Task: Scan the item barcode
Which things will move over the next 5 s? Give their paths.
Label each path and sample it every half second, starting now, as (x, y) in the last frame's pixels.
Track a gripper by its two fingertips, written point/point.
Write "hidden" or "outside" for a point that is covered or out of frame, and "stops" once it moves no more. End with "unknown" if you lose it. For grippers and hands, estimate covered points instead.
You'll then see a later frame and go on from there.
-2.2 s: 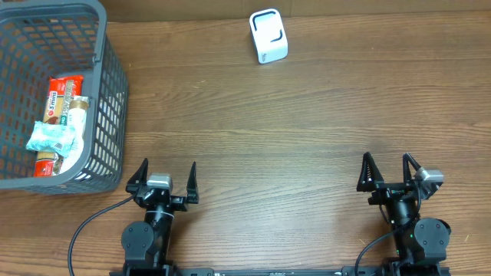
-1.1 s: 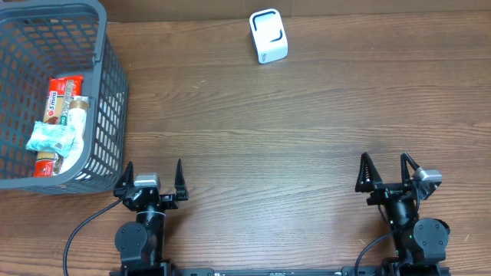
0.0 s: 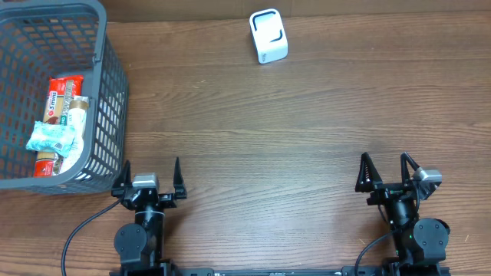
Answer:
robot's left gripper: (132, 160)/(173, 158) (135, 158)/(176, 157) (117, 121)/(163, 121) (81, 56)/(135, 55) outside/(25, 79) (29, 115)/(59, 92) (63, 136)/(90, 120) (73, 137)/(95, 128) (74, 140)/(94, 133) (70, 141)/(92, 134) (74, 141)/(90, 136)

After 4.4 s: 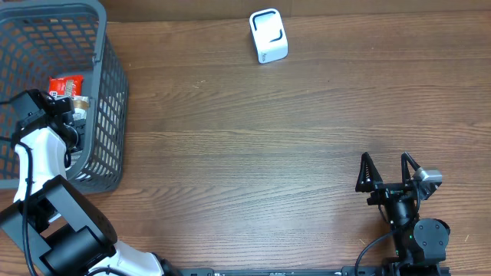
robot's left gripper: (74, 140)/(94, 134) (73, 141)/(93, 135) (79, 138)/(80, 138) (54, 118)/(54, 118) (34, 101)/(34, 101) (5, 76)/(22, 70) (67, 115)/(82, 110) (75, 125)/(90, 120) (79, 131)/(94, 127) stops

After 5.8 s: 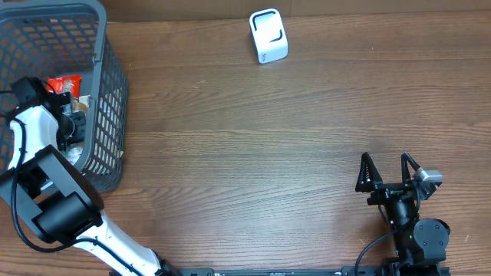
white tube with gold cap: (74, 134) (44, 117) (28, 98) (54, 115) (67, 118) (74, 116) (79, 117) (75, 107) (68, 95) (87, 104) (87, 104)
small teal packet: (57, 136) (52, 113) (34, 87) (64, 119) hidden hidden hidden hidden (79, 128) (76, 132) (76, 132)
robot's left gripper: (84, 134)/(85, 133) (41, 105)/(42, 105) (10, 80)/(11, 80) (52, 106)/(53, 105) (75, 114)/(76, 114) (82, 111)/(83, 110) (81, 111)/(84, 108) (84, 109)/(84, 109) (63, 89)/(63, 89) (20, 76)/(26, 72) (47, 89)/(69, 73)

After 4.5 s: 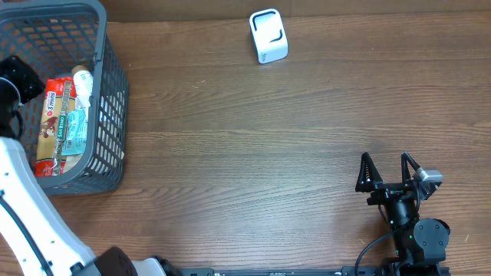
white tube with gold cap: (87, 104) (87, 104) (87, 103) (88, 101) (88, 100) (51, 74) (112, 75) (207, 125) (242, 155) (240, 161) (241, 160)
robot's left gripper: (20, 76)/(26, 72) (47, 89)/(69, 73) (78, 85)/(103, 72) (92, 90)/(107, 83) (97, 88)/(98, 87) (47, 60)/(49, 59) (113, 61)/(116, 61) (229, 123)/(231, 124) (256, 146)/(257, 147) (252, 136)/(270, 150) (165, 45)/(194, 51)

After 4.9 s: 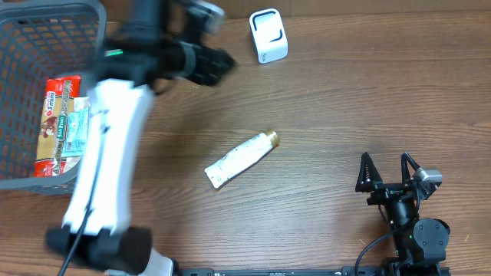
small teal packet: (76, 133) (76, 133) (76, 133) (77, 134) (77, 134) (77, 134) (42, 98) (113, 95) (183, 110) (206, 135) (220, 150)
robot's left gripper: (205, 53)/(229, 63) (50, 90)/(74, 75) (64, 118)/(86, 101) (72, 122)/(101, 113) (81, 128)/(105, 123) (91, 126)/(91, 126) (46, 104)/(46, 104) (88, 82)/(88, 82) (210, 122)/(210, 122) (226, 143)/(226, 143) (221, 143)/(244, 147)

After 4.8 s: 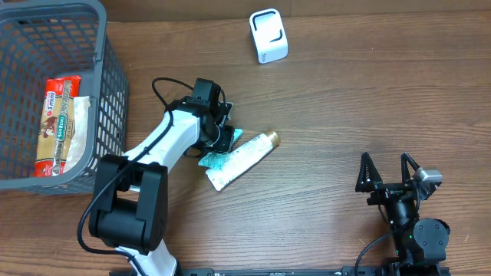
robot's left gripper: (224, 144)/(232, 145) (218, 126)/(246, 129) (107, 70)/(157, 61) (32, 108)/(61, 82) (54, 115)/(86, 89) (72, 130)/(100, 106) (69, 121)/(103, 104) (71, 113)/(108, 105) (85, 116)/(119, 111) (96, 120)/(126, 117) (109, 114)/(110, 114)

